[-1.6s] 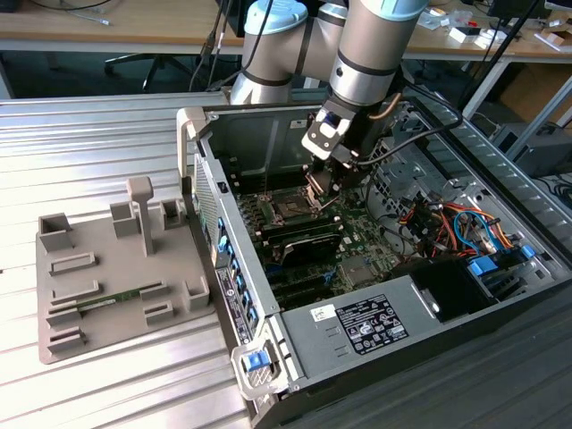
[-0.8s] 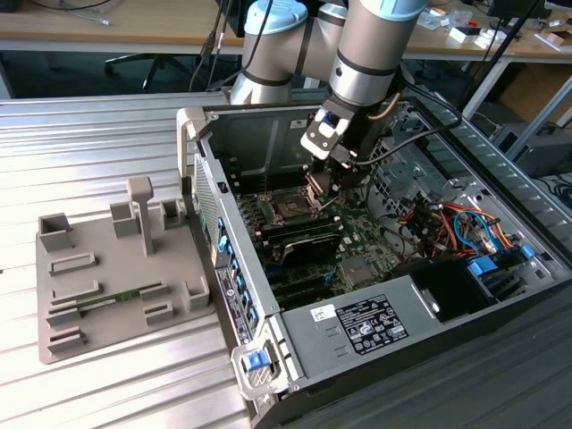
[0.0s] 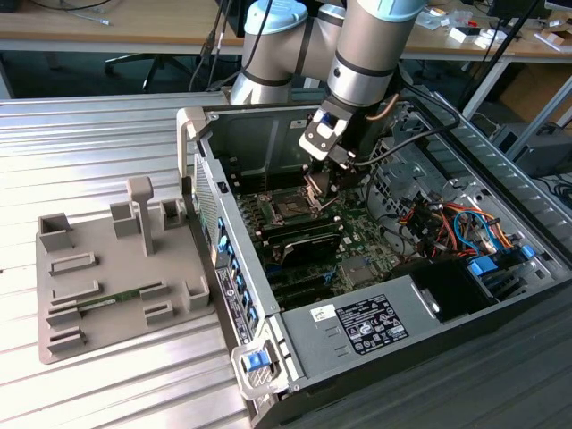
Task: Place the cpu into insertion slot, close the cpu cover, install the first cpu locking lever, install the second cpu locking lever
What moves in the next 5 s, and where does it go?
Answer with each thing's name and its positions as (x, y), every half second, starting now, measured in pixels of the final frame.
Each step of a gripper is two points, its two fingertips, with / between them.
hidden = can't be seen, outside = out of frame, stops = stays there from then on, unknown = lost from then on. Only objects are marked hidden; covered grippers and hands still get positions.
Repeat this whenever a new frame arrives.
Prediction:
metal cpu socket cover: (314, 190) (313, 191) (313, 191) (312, 191) (312, 191) (311, 192) (309, 192) (307, 193) (306, 193) (303, 194) (302, 195)
gripper: (330, 194)/(316, 176) (329, 194)/(316, 176) (328, 195)/(315, 176) (328, 195)/(314, 176) (327, 195)/(313, 176) (326, 196)/(313, 177) (324, 196)/(311, 178) (319, 197)/(307, 178) (315, 198)/(304, 179) (311, 198)/(300, 179) (307, 200)/(296, 181)

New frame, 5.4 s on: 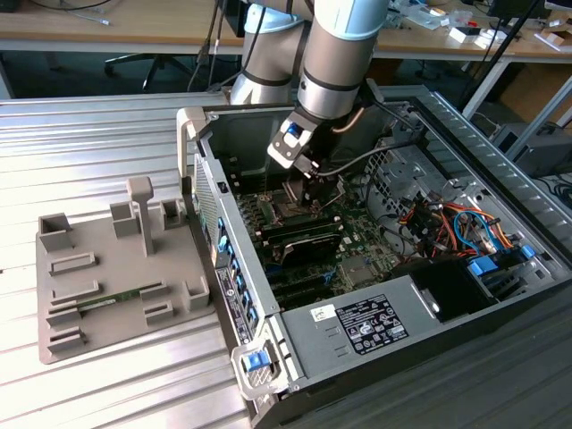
gripper: (305, 202)/(295, 183) (302, 205)/(292, 186) (299, 205)/(289, 187) (297, 207)/(288, 188) (296, 208)/(287, 190) (295, 211)/(286, 192) stops

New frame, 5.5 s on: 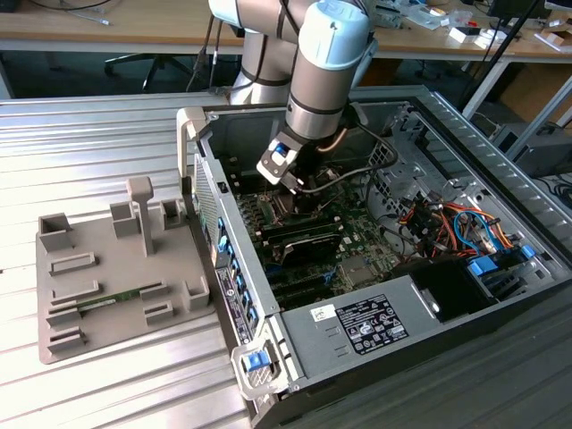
gripper: (296, 215)/(286, 193) (297, 215)/(287, 194) (298, 215)/(287, 194) (297, 215)/(287, 193) (295, 214)/(284, 189) (296, 214)/(285, 189) (296, 213)/(285, 188) (297, 210)/(286, 186) (297, 209)/(286, 184) (295, 207)/(287, 189) (293, 203)/(289, 193)

